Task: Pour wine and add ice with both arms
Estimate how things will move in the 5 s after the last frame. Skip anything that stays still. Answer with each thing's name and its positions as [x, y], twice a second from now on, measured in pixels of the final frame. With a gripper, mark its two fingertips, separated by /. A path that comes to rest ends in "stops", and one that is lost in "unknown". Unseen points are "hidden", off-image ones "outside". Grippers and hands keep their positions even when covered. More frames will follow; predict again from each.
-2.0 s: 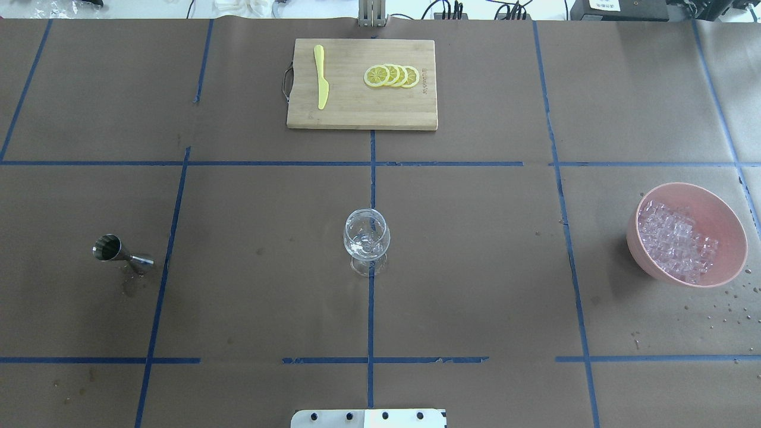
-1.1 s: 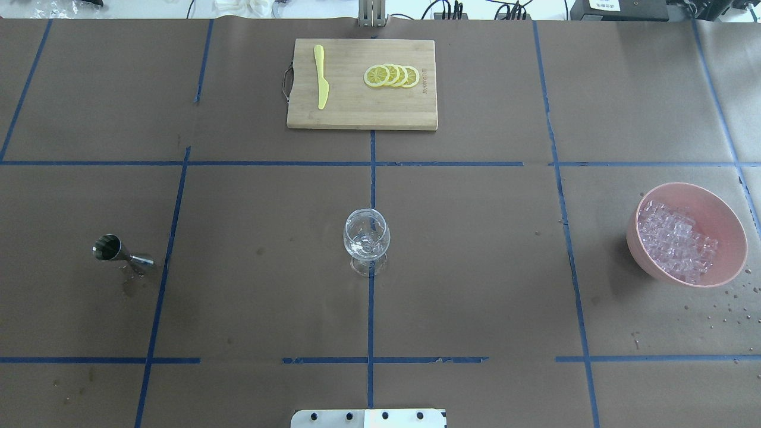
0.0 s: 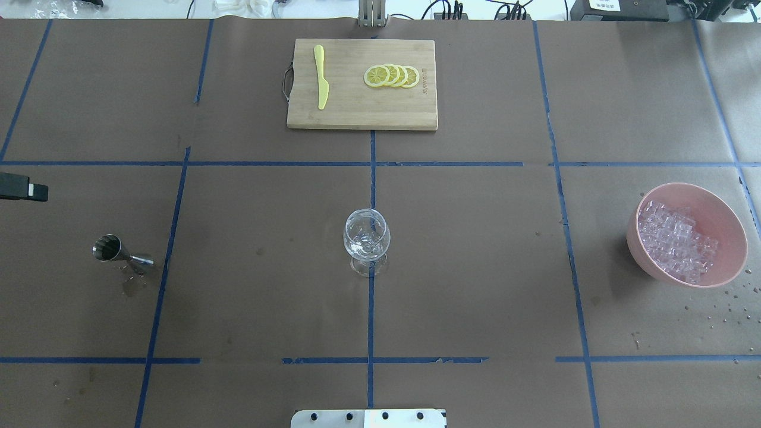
robot's left gripper: outside/[45, 198] [33, 232]/[82, 228] [66, 275]/[116, 267] [82, 290]/[129, 283] [82, 277]/[133, 271] [97, 266]/[146, 261] [104, 260]/[152, 254] [107, 258]/[154, 252] [109, 253]/[150, 247] [116, 246]/[141, 242] [121, 244]/[136, 242]

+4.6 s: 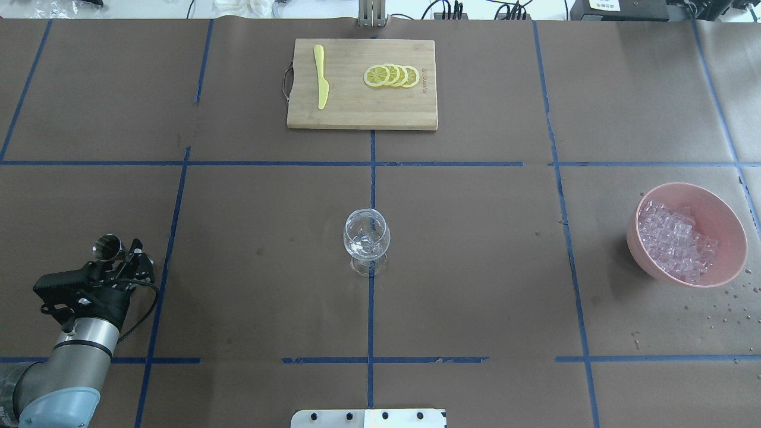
steel jigger: [122, 253] [119, 247] [116, 239] [102, 213] [126, 181] [154, 161] [196, 145] [253, 146] [282, 158] [307, 177] [317, 190]
robot's left gripper: [117, 245]/[139, 242] [122, 244]/[135, 242] [119, 230]/[132, 227] [105, 199]/[118, 196] [130, 169]/[144, 168] [160, 149]/[174, 149] [201, 133]/[216, 134] [258, 136]/[272, 139] [286, 145]/[300, 149] [308, 165]/[321, 170] [316, 173]/[328, 181]
robot's right gripper: outside outside outside outside outside outside outside outside outside [749, 187]/outside [737, 193]/outside

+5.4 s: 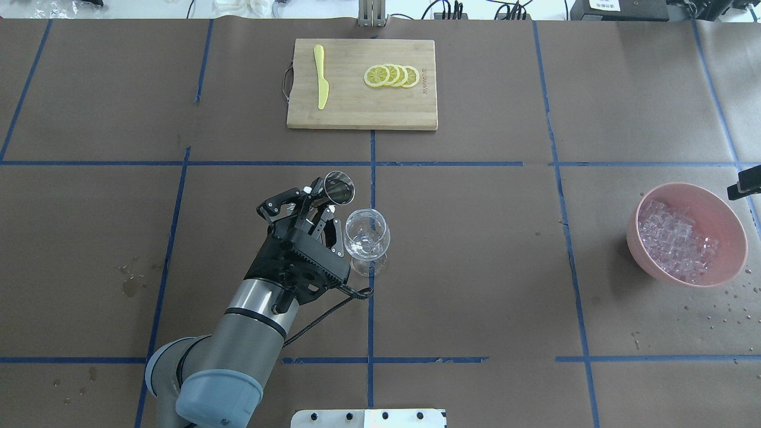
steel jigger: [322, 196] [320, 195] [318, 194] [318, 193] [319, 197] [316, 199] [311, 199] [310, 204] [310, 207] [297, 205] [244, 202]
robot's left gripper: [321, 179]/[331, 187] [324, 176]/[332, 185] [320, 172]/[327, 181] [318, 169]/[324, 179] [319, 175]/[325, 184] [317, 174]/[321, 183] [313, 173]/[315, 182] [313, 180]/[314, 189] [312, 181]/[314, 190] [301, 179]/[303, 188] [246, 175]/[251, 184]
robot's right gripper: [731, 194]/outside [729, 192]/outside [728, 191]/outside [728, 191]/outside [728, 191]/outside [727, 192]/outside [727, 191]/outside [726, 191]/outside [724, 187]/outside [720, 189]/outside [692, 201]/[744, 207]

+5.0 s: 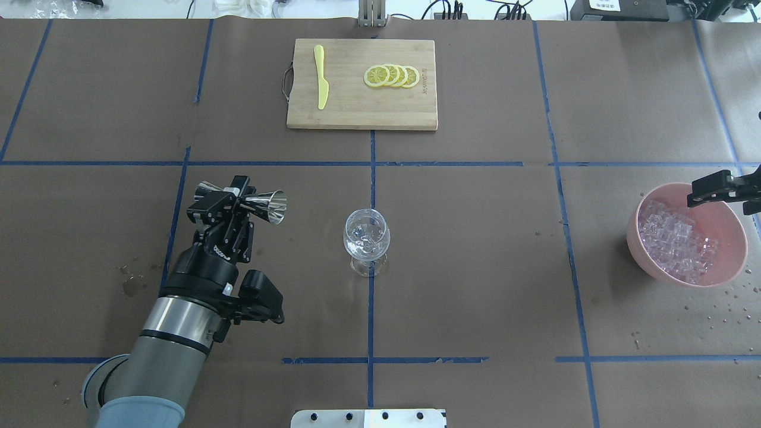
steel jigger: [241, 202] [184, 190] [145, 192] [126, 194] [122, 194] [121, 194] [122, 196] [122, 199] [120, 206] [116, 214] [113, 221]
clear ice cube: [681, 229] [681, 229] [681, 229] [681, 229] [681, 229] [681, 229] [682, 229] [690, 216] [697, 198] [698, 187] [692, 175]
robot's left gripper: [243, 175]/[249, 183] [187, 163]/[195, 172] [148, 165]/[157, 173] [127, 167]/[137, 176] [123, 168]/[134, 176] [122, 168]/[133, 176] [123, 169]/[133, 177] [124, 175]/[134, 182] [121, 186]/[133, 193] [115, 194]/[129, 199] [116, 201]/[129, 205]
robot's right gripper: [690, 201]/[742, 208] [679, 212]/[728, 216] [671, 221]/[717, 223] [662, 225]/[707, 226] [659, 223]/[694, 224] [668, 225]/[688, 226] [674, 226]/[687, 226] [681, 208]/[694, 209] [690, 188]/[704, 189] [690, 176]/[703, 177] [682, 164]/[695, 166]

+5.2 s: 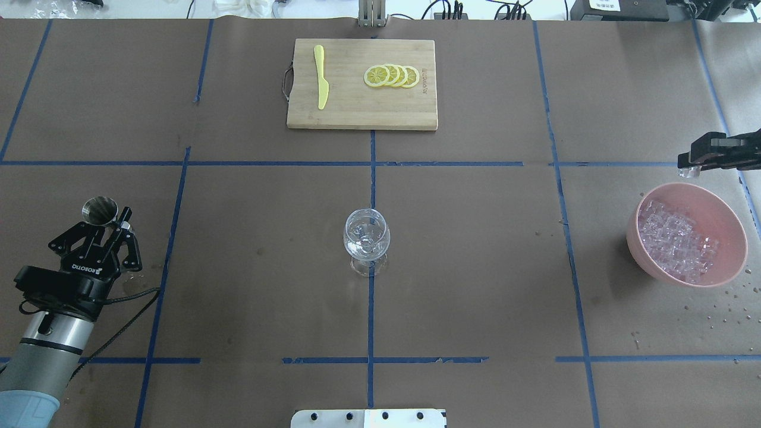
steel jigger: [112, 224] [112, 228] [114, 231] [117, 234] [121, 236] [127, 239] [132, 241] [135, 245] stops
clear ice cube: [688, 171] [685, 167] [685, 166] [685, 166] [685, 166] [685, 166] [684, 166] [669, 160] [633, 153] [604, 154] [580, 159]
robot's left gripper: [116, 205]/[129, 208] [121, 214]/[132, 215] [124, 218]/[135, 219] [122, 221]/[133, 222] [127, 223]/[138, 224] [138, 226]/[148, 227] [140, 228]/[150, 229] [138, 228]/[154, 230] [138, 230]/[159, 232] [130, 235]/[174, 241] [114, 233]/[160, 241]
robot's right gripper: [680, 162]/[693, 164] [676, 157]/[689, 158] [675, 156]/[688, 158] [675, 156]/[688, 158] [675, 156]/[688, 158] [675, 157]/[688, 159] [675, 157]/[688, 159] [662, 151]/[675, 153] [623, 141]/[635, 145] [590, 144]/[602, 149] [580, 147]/[592, 151]

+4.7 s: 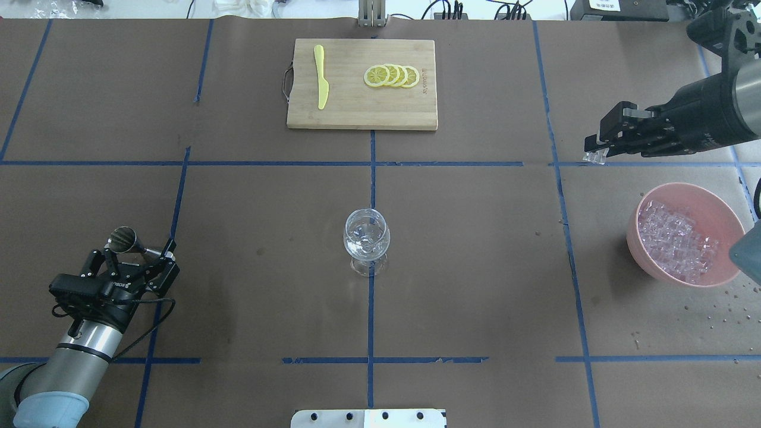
clear ice cube: [594, 156] [566, 162] [537, 168] [508, 176] [462, 184] [401, 187] [363, 198] [365, 208] [367, 229] [367, 239] [367, 239]
robot's left gripper: [127, 234]/[172, 241] [104, 234]/[150, 243] [105, 246]/[149, 258] [83, 269]/[124, 286] [67, 303]/[103, 326] [73, 326]/[110, 349] [70, 328]/[109, 348] [66, 315]/[106, 332] [65, 312]/[105, 329] [59, 300]/[102, 317] [32, 238]/[78, 260]
robot's right gripper: [585, 146]/[597, 150] [566, 148]/[578, 152] [528, 159]/[540, 163] [499, 169]/[512, 172] [454, 176]/[467, 179] [388, 179]/[402, 182] [351, 190]/[365, 193] [354, 202]/[368, 206] [357, 207]/[374, 211] [344, 209]/[397, 221] [386, 188]/[438, 201]

